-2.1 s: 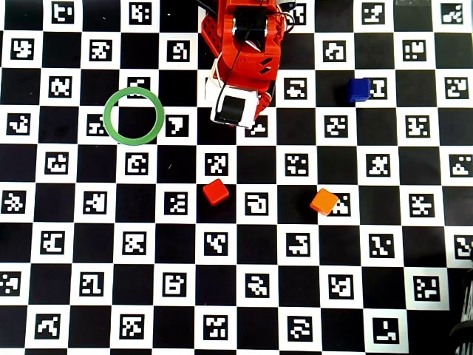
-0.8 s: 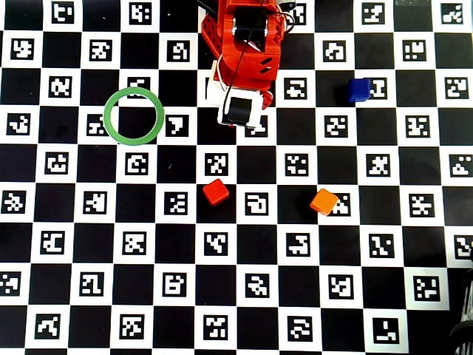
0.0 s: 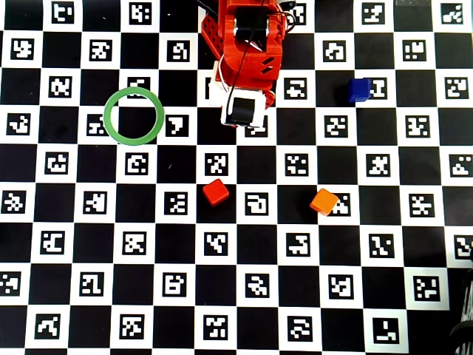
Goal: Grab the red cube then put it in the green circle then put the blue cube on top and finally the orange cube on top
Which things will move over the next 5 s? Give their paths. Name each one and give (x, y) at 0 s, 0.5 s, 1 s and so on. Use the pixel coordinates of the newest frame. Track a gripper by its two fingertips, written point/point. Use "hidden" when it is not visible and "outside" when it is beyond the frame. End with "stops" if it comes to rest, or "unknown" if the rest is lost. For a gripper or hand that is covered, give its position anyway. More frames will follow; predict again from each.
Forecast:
red robot gripper: (246, 100)/(242, 99) (248, 105)/(242, 101) (252, 146)/(247, 121) (232, 202)/(234, 153) (211, 228)/(217, 170) (207, 233)/(211, 177) (216, 235)/(212, 180) (232, 235)/(213, 181) (232, 222)/(212, 182) (206, 193)/(197, 172) (167, 168)/(162, 147)

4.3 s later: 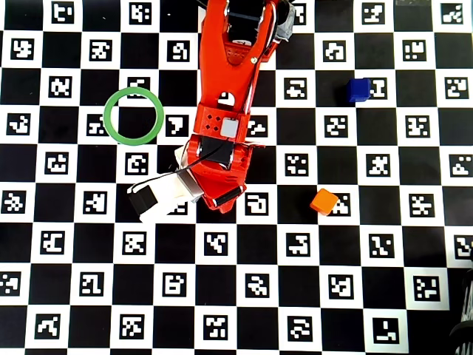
red robot gripper: (222, 203)/(211, 183) (182, 178)/(176, 157) (143, 153)/(140, 131) (103, 128)/(105, 106) (112, 126)/(113, 105) (121, 125)/(122, 104) (129, 124)/(130, 103) (129, 124)/(130, 103) (130, 125)/(130, 103) (131, 138)/(131, 102) (133, 151)/(131, 102)

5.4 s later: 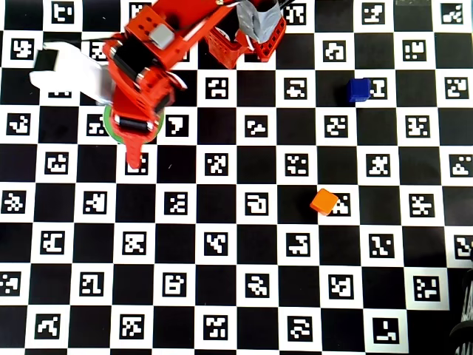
red robot gripper: (134, 167)/(139, 111) (232, 178)/(243, 119) (324, 182)/(339, 121) (349, 158)/(353, 99) (374, 133)/(367, 77) (384, 128)/(375, 73) (367, 136)/(365, 78) (365, 137)/(360, 78) (364, 127)/(360, 79) (361, 114)/(360, 82) (358, 107)/(360, 85)

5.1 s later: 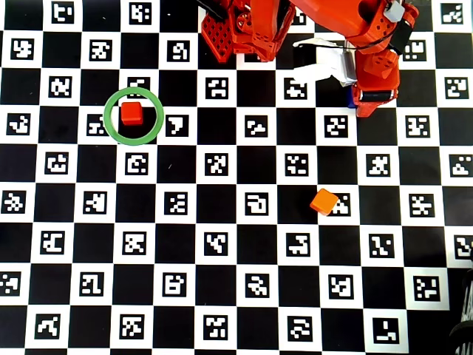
blue cube: (358, 96) (354, 108) (343, 139) hidden hidden hidden hidden hidden hidden hidden hidden
red robot gripper: (358, 108)/(360, 86) (355, 120)/(355, 97) (329, 156)/(327, 133) (249, 173)/(247, 148) (156, 150)/(155, 126) (133, 126)/(133, 103) (121, 114)/(123, 92) (126, 121)/(127, 99) (127, 122)/(129, 99) (130, 121)/(131, 99) (131, 121)/(131, 98)

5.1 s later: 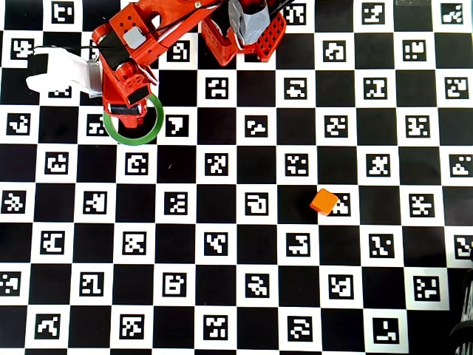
red robot gripper: (132, 121)/(132, 98) (133, 140)/(131, 97) (122, 143)/(121, 92) (138, 174)/(140, 112) (273, 209)/(270, 148) (336, 217)/(336, 160) (330, 237)/(333, 185) (322, 239)/(329, 188) (313, 241)/(329, 190) (308, 238)/(330, 192) (311, 225)/(326, 193)

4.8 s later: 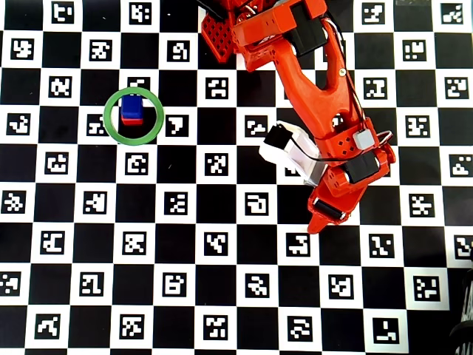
red robot gripper: (311, 232)/(330, 192) (310, 215)/(321, 195) (254, 192)/(261, 171) (199, 169)/(202, 146) (143, 146)/(142, 122) (138, 136)/(137, 111) (133, 125)/(133, 101) (127, 114)/(128, 90) stops

